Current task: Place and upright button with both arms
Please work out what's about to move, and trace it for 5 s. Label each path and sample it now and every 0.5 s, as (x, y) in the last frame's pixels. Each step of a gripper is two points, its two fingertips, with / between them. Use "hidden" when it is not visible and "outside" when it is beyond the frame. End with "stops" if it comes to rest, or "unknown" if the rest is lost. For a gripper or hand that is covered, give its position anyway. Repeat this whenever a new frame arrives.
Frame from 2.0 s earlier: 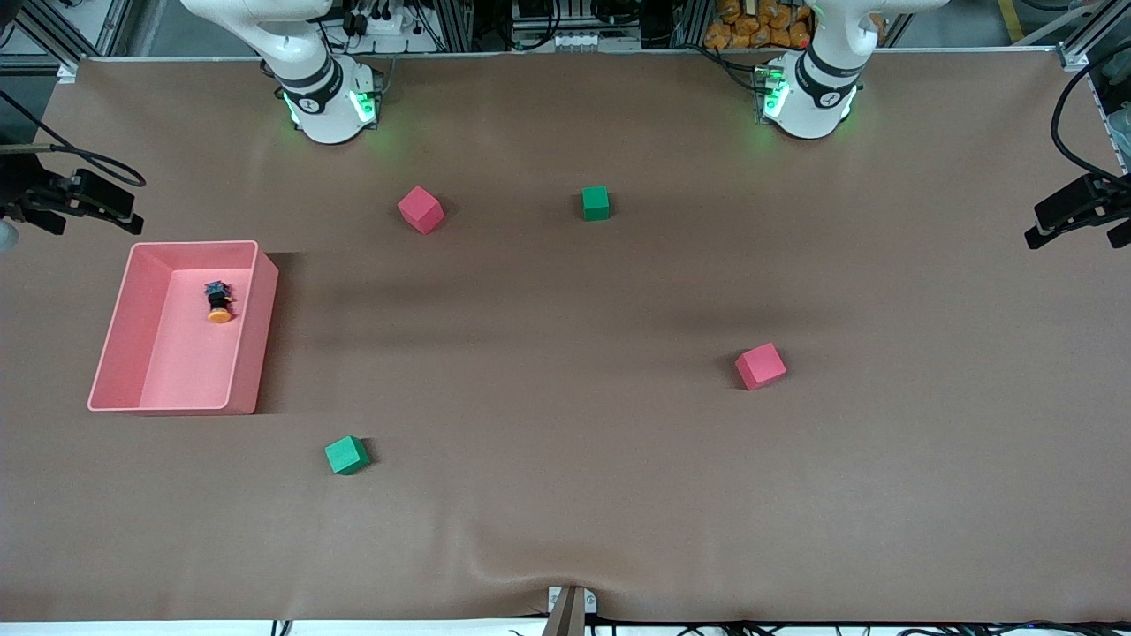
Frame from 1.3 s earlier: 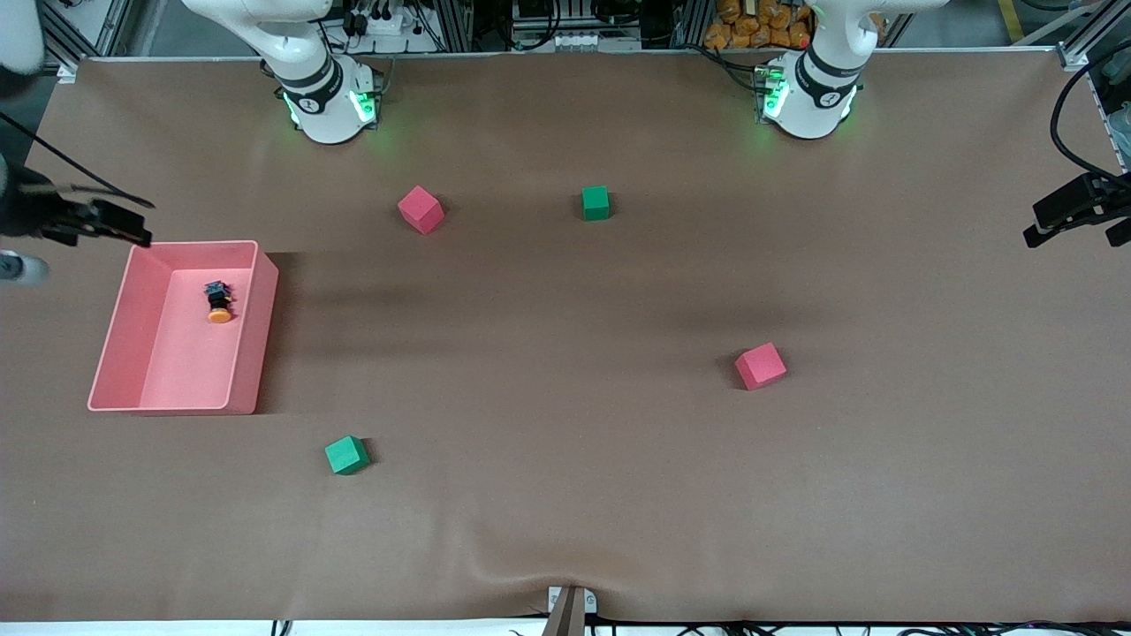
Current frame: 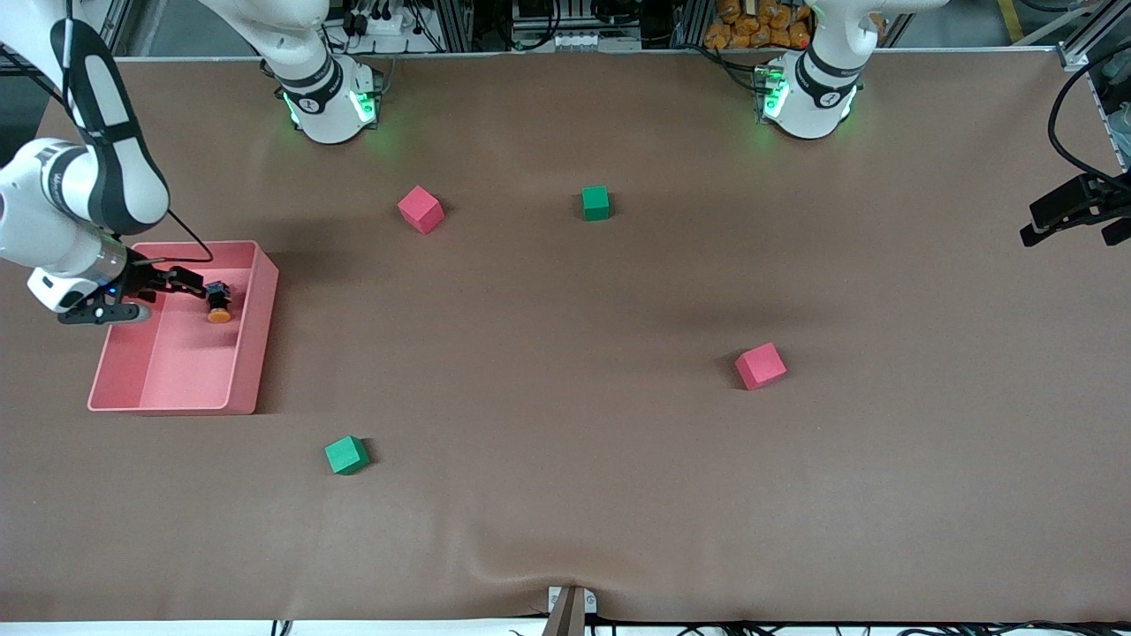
black push button with orange cap: (217, 302) (217, 302) (217, 302) (217, 302) (217, 302) (217, 302) (217, 302) (216, 303) (215, 304) (213, 305) (207, 326)
robot's right gripper: (154, 297)/(200, 293) (167, 305)/(212, 299) (165, 307)/(210, 298) (168, 309)/(213, 299) (167, 307)/(211, 297) (167, 306)/(211, 296) (181, 313)/(224, 300) (188, 311)/(230, 299) (200, 299)/(235, 286) (210, 295)/(226, 289) (178, 323)/(195, 315)

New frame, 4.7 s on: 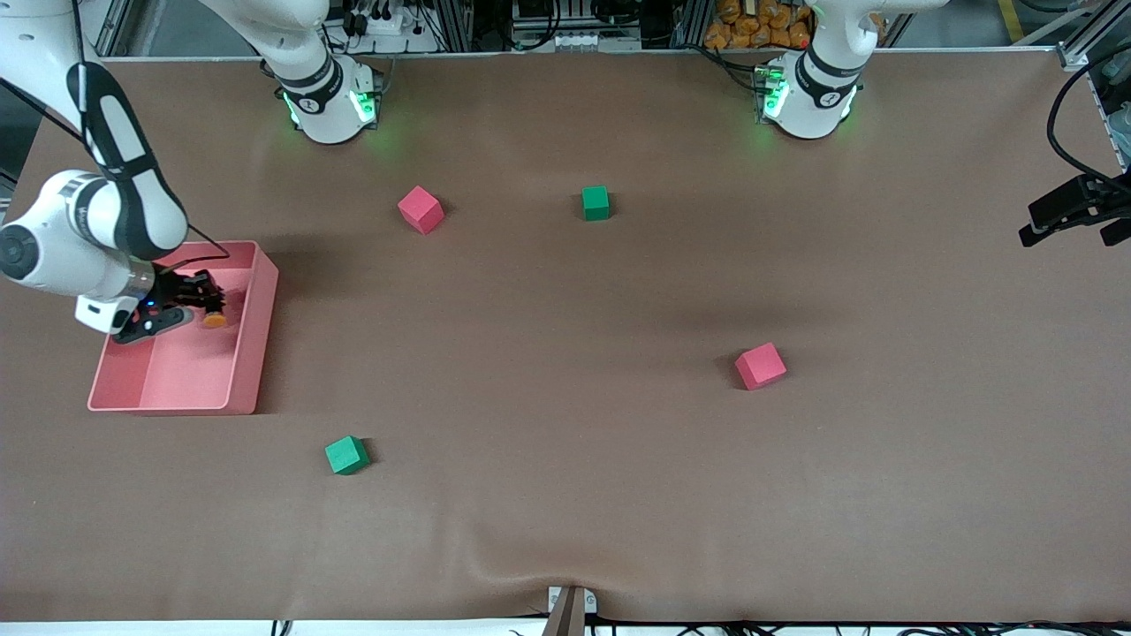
black push button with orange cap: (212, 306) (202, 344) (279, 359) (391, 359) (497, 349) (545, 340) (556, 336) stops
robot's left gripper: (1027, 240)/(1103, 238) (1027, 240)/(1103, 238) (1027, 240)/(1103, 238) (1024, 242)/(1100, 240) (1024, 243)/(1099, 241) (1017, 243)/(1093, 242) (978, 248)/(1053, 251) (926, 259)/(995, 265) (837, 260)/(902, 268) (750, 277)/(812, 281) (680, 288)/(738, 289)
robot's right gripper: (199, 302)/(214, 296) (186, 345)/(203, 334) (250, 365)/(269, 354) (381, 352)/(399, 343) (490, 345)/(507, 337) (531, 340)/(548, 336) (545, 326)/(569, 322) (502, 353)/(552, 347) (368, 363)/(424, 362) (250, 364)/(309, 365) (168, 321)/(226, 319)

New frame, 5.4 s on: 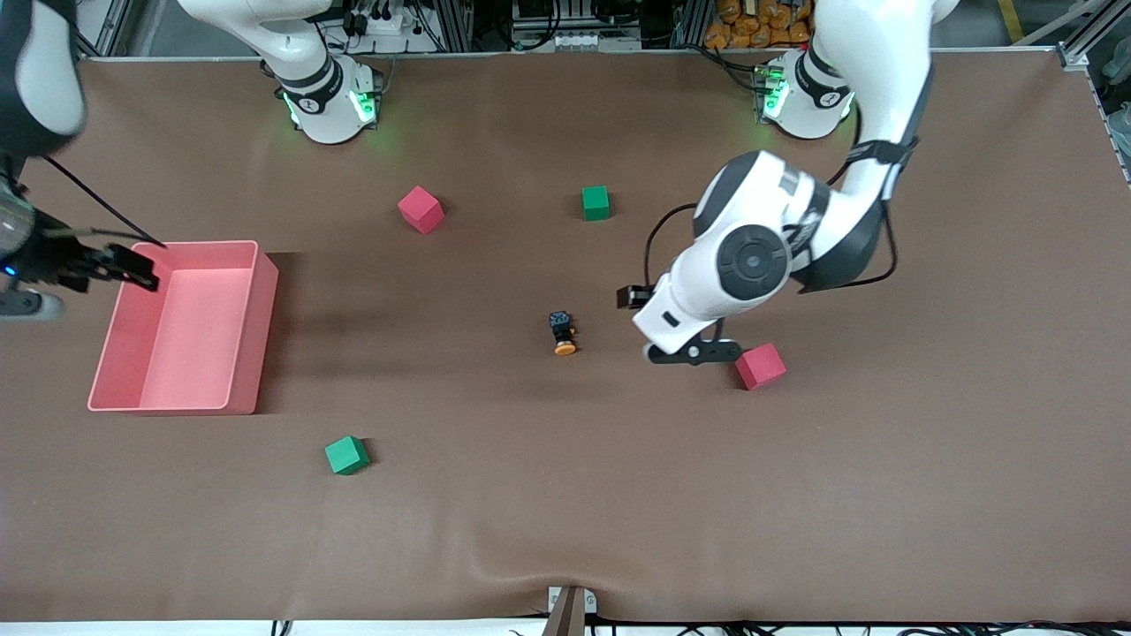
robot's left gripper: (633, 303)/(687, 302) (587, 323)/(638, 319) (563, 339)/(610, 332) (542, 344)/(587, 336) (536, 337)/(579, 328) (540, 338)/(577, 330) (541, 338)/(577, 330) stops
robot's right gripper: (90, 287)/(154, 286) (39, 248)/(111, 248) (43, 210)/(120, 206) (33, 190)/(112, 188) (15, 188)/(93, 188) (30, 205)/(108, 201) (41, 213)/(116, 211) (55, 209)/(128, 209) stops

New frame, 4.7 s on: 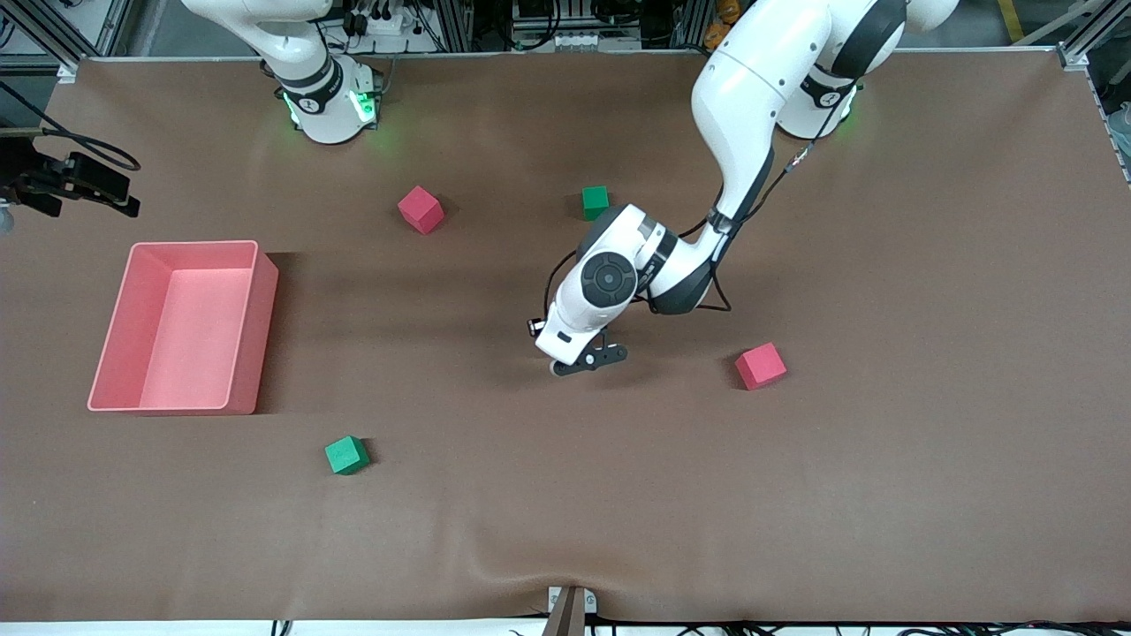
black push button with orange cap: hidden hidden (562, 334) (560, 315) (559, 301) (561, 311) (573, 307) stops
robot's left gripper: (547, 333)/(567, 328) (549, 335)/(569, 329) (548, 339)/(567, 330) (546, 322)/(562, 308) (548, 306)/(565, 293) (551, 319)/(567, 309) (565, 318)/(582, 308) (566, 315)/(582, 306) (569, 316)/(585, 306) (563, 317)/(589, 301) (549, 311)/(586, 290)

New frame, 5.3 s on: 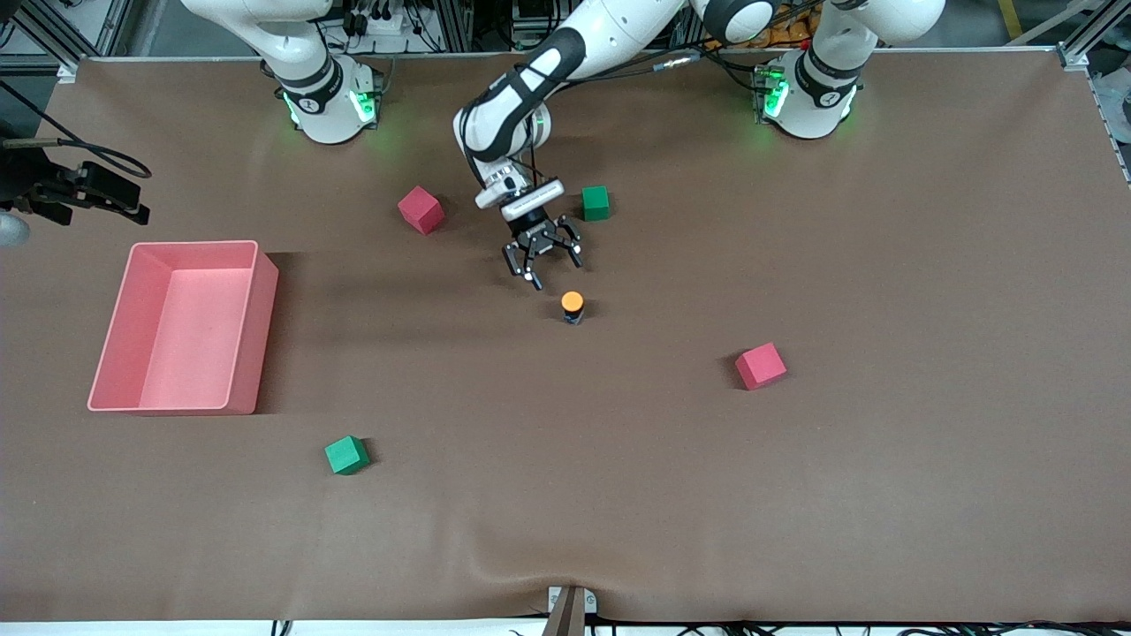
robot's left gripper: (542, 290)/(579, 269) (535, 271)/(573, 245) (562, 309)/(606, 279) (613, 353)/(667, 327) (673, 380)/(734, 361) (770, 389)/(837, 382) (864, 337)/(932, 334) (968, 221)/(1037, 216) (1000, 203)/(1077, 198) (1010, 223)/(1085, 216) (1010, 223)/(1085, 216)

